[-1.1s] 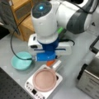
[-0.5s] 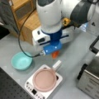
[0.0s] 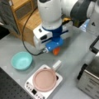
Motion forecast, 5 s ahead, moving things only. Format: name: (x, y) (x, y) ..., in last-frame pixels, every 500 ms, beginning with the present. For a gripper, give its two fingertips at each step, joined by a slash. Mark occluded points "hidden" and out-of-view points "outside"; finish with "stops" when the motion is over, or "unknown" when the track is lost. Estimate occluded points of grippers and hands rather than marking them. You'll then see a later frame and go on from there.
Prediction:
orange toy carrot: (56, 50) (60, 41) (60, 34) (56, 30) (53, 30) (52, 32) (52, 35) (52, 36) stops
gripper: (53, 47)/(58, 44) (56, 38)/(61, 35) (56, 32)/(61, 29) (51, 28)/(56, 25) (47, 27)/(52, 24) (47, 29)/(51, 27) (47, 33)/(54, 29) (46, 34)/(55, 29) (45, 32)/(56, 27) (52, 29)/(64, 26) (61, 31)/(76, 31)

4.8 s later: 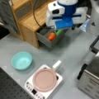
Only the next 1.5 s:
gripper: (58, 31)/(72, 29) (64, 32)/(80, 34) (65, 32)/(79, 38) (63, 37)/(76, 44)

